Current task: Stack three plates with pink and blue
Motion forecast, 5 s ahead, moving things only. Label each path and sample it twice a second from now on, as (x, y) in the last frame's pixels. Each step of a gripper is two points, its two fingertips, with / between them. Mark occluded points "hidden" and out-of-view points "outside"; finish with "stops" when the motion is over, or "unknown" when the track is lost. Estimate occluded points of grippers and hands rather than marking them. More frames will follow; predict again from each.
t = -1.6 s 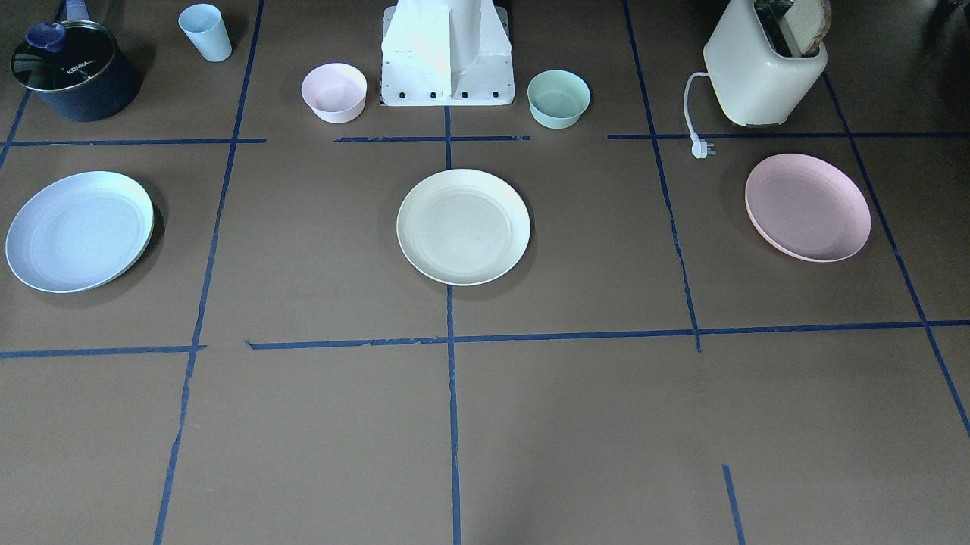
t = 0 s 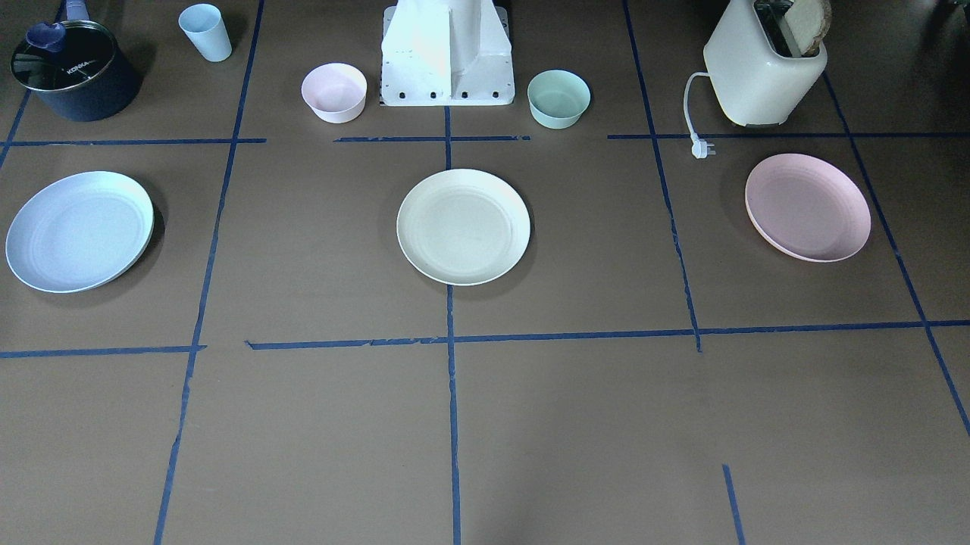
pink plate: (808, 207) (808, 207) (808, 207) (808, 207) (808, 207) (803, 209) (799, 207) (786, 201) (700, 214) (584, 214) (491, 202)
robot's left gripper: outside (956, 192)/(912, 191) (909, 202)/(868, 203) (893, 207)/(851, 208) (879, 209)/(844, 209) (857, 214)/(849, 214) (851, 204)/(848, 204) (859, 197)/(857, 197) (798, 208)/(796, 208) (645, 198)/(643, 199) (539, 179)/(537, 180)

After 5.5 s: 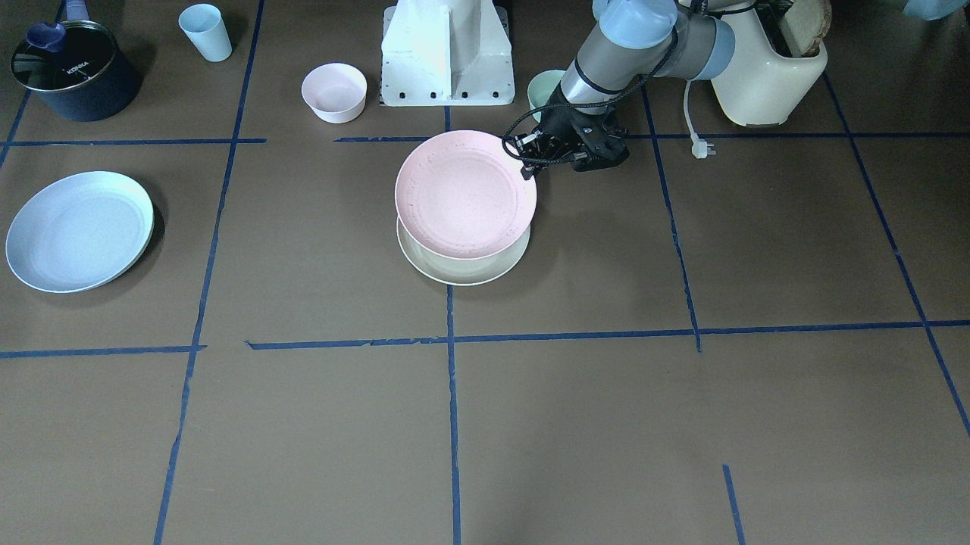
pink plate: (465, 194) (464, 204) (463, 213) (462, 223) stops
light blue plate: (79, 232) (79, 232) (79, 232) (79, 232) (79, 232) (79, 232) (79, 232) (79, 231) (80, 229) (103, 239) (130, 251)
robot's left gripper: (526, 177)/(524, 177) (526, 182)/(524, 182) (538, 179)/(510, 183) (566, 166)/(522, 174) (606, 146)/(559, 153) (657, 138)/(609, 145) (694, 137)/(645, 143) (701, 137)/(652, 143) (702, 137)/(654, 143) (719, 136)/(670, 144) (800, 151)/(746, 155)
robot's right gripper: outside outside outside outside outside (17, 248)/outside (47, 244)/(2, 252) (50, 249)/(18, 255) (41, 252)/(36, 253) (8, 245)/(5, 246) (17, 247)/(15, 247)

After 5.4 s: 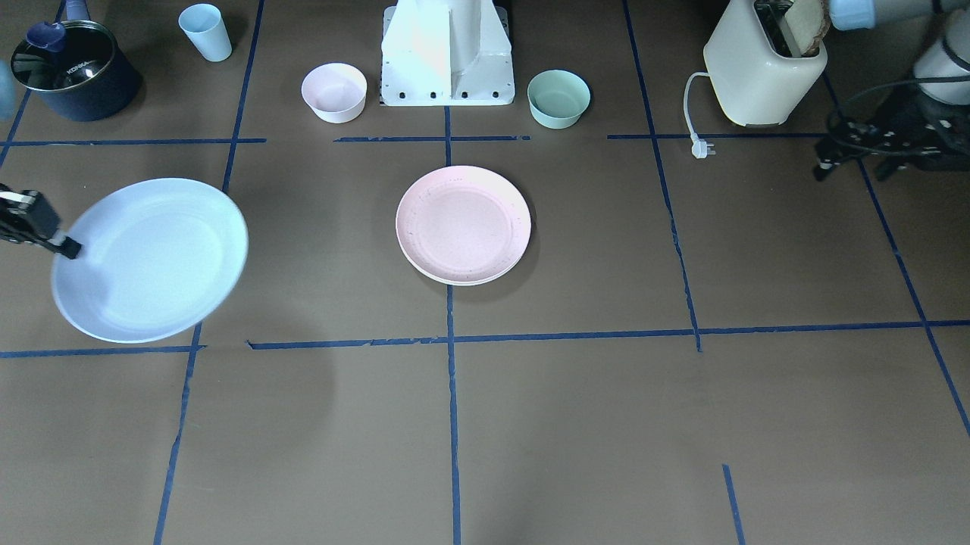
light blue plate: (150, 260) (326, 246) (381, 232) (418, 219) (455, 206) (463, 212) (462, 223) stops
robot's left gripper: (871, 177)/(815, 176) (963, 194)/(905, 189) outside/(921, 191) outside/(921, 194) outside/(922, 194) outside/(922, 194) outside/(922, 193) outside/(960, 188) outside outside outside
robot's right gripper: (78, 258)/(76, 259) (255, 242)/(253, 242) (371, 212)/(369, 213) (406, 197)/(404, 197) (407, 198)/(405, 198) (417, 196)/(391, 201) (405, 202)/(356, 209) (304, 222)/(244, 229) (153, 243)/(87, 258) (23, 249)/outside outside

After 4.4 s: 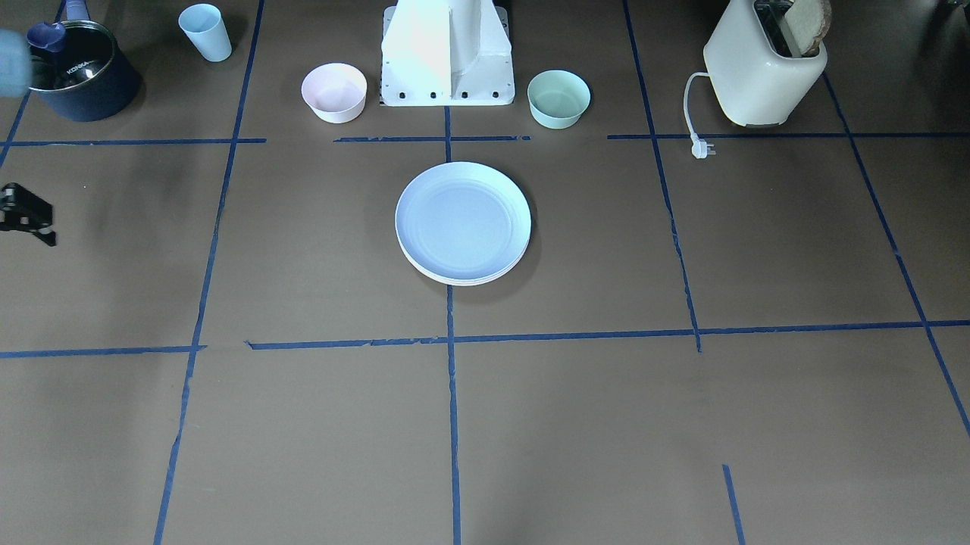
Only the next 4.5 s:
robot's right gripper: (56, 249)/outside outside outside outside stops

